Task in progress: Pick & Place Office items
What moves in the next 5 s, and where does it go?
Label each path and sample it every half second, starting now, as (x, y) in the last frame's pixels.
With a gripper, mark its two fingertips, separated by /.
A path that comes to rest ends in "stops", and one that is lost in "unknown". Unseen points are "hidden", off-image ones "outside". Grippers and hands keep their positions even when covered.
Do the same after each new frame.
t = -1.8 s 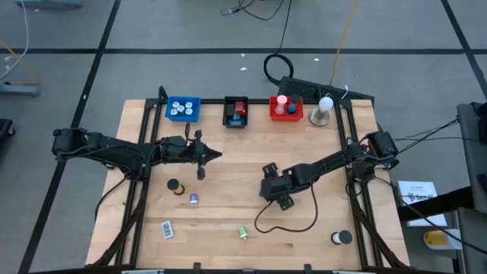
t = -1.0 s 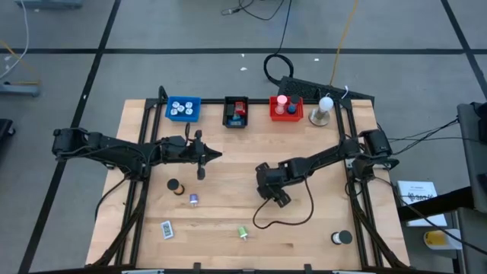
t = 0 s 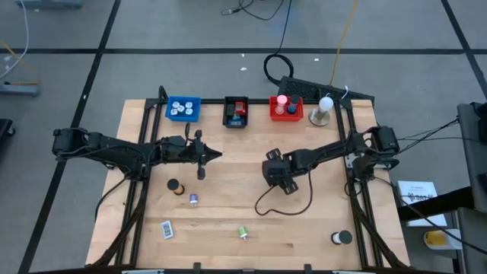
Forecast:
robot's right gripper: (276, 181)/(271, 169) (277, 180)/(273, 172) (248, 147)/(248, 141) (233, 119)/(236, 113) (235, 115)/(238, 108) (234, 116)/(238, 108) (243, 119)/(244, 115) (267, 141)/(267, 141) (271, 151)/(271, 150) (293, 170)/(293, 170) (320, 205)/(323, 201)

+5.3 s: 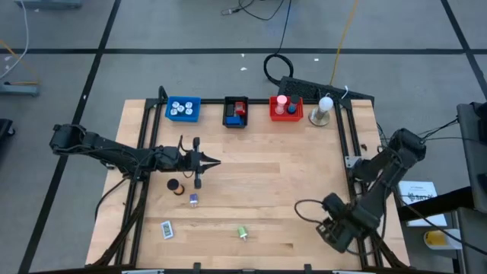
white bottle with black cap: hidden hidden (342, 237) hidden hidden hidden hidden hidden hidden (293, 140) (293, 140)
robot's left gripper: (221, 161)/(221, 163) (221, 161)/(221, 163) (221, 161)/(221, 163) (221, 159)/(221, 160) (221, 152)/(221, 153) (221, 152)/(221, 153) (221, 152)/(221, 153) (221, 152)/(221, 153) (221, 147)/(221, 148) (223, 137)/(223, 137) (228, 142)/(228, 143)
robot's right gripper: (332, 222)/(341, 215) (342, 239)/(356, 229) (340, 240)/(352, 230) (335, 231)/(342, 224) (303, 163)/(307, 154) (294, 144)/(297, 135) (290, 143)/(292, 134) (290, 140)/(295, 127) (296, 126)/(300, 119) (294, 130)/(294, 130) (291, 138)/(299, 131)

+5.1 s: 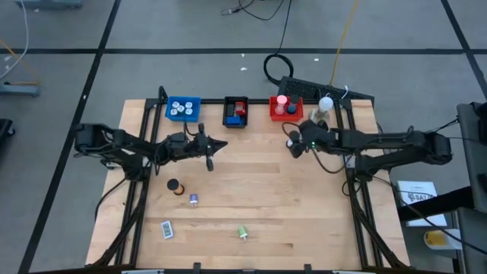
robot's left gripper: (228, 143)/(228, 143) (228, 141)/(228, 142) (228, 141)/(228, 142) (228, 142)/(228, 142) (228, 141)/(228, 142) (227, 141)/(228, 142) (228, 141)/(228, 142) (228, 141)/(228, 142) (227, 141)/(228, 142) (226, 151)/(226, 153) (214, 169)/(214, 171)
robot's right gripper: (290, 137)/(299, 130) (287, 139)/(299, 130) (287, 138)/(294, 132) (293, 111)/(301, 107) (291, 104)/(299, 100) (290, 106)/(297, 102) (289, 108)/(297, 104) (288, 107)/(297, 103) (289, 100)/(298, 95) (284, 122)/(284, 121) (277, 129)/(277, 129)

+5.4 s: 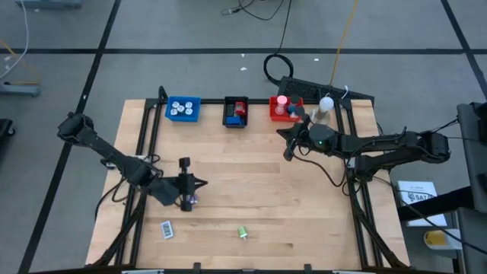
robot's left gripper: (208, 182)/(208, 183) (203, 200)/(202, 208) (196, 197)/(191, 212) (197, 193)/(188, 204) (197, 195)/(190, 203) (196, 195)/(190, 201) (197, 194)/(192, 201) (199, 198)/(197, 203) (200, 196)/(194, 204) (196, 193)/(191, 200) (215, 193)/(214, 199)

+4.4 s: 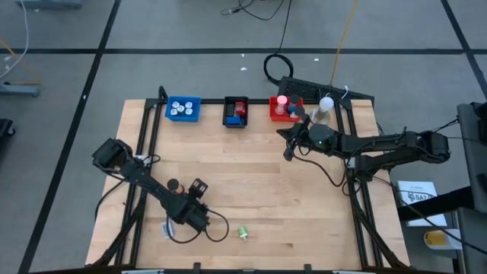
small purple and white bottle: hidden hidden (236, 187) (247, 179) (256, 176) (256, 178) (256, 181) hidden hidden hidden hidden
robot's left gripper: (196, 192)/(190, 200) (205, 190)/(203, 195) (235, 182)/(236, 188) (253, 175)/(253, 180) (254, 173)/(255, 182) (245, 167)/(247, 180) (256, 166)/(257, 181) (258, 170)/(259, 180) (245, 151)/(247, 158) (195, 111)/(200, 115) (190, 102)/(195, 105)

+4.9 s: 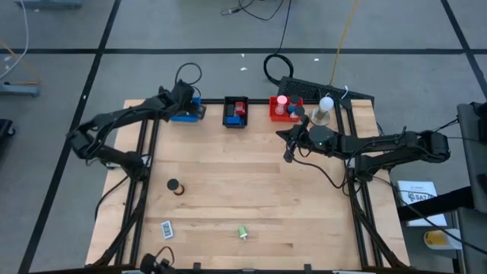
robot's left gripper: (190, 103)/(196, 105) (190, 106)/(195, 108) (187, 106)/(192, 107) (190, 106)/(195, 107) (191, 109)/(196, 111) (192, 110)/(197, 112) (191, 110)/(198, 113) (189, 107)/(196, 112) (202, 127)/(202, 127) (212, 157)/(213, 157) (209, 181)/(209, 181)
robot's right gripper: (276, 132)/(276, 132) (276, 132)/(276, 132) (276, 132)/(276, 132) (276, 132)/(276, 132) (276, 132)/(276, 132) (276, 132)/(276, 132) (276, 132)/(276, 132) (276, 132)/(276, 132) (276, 131)/(276, 131) (270, 140)/(270, 140) (268, 162)/(268, 162)

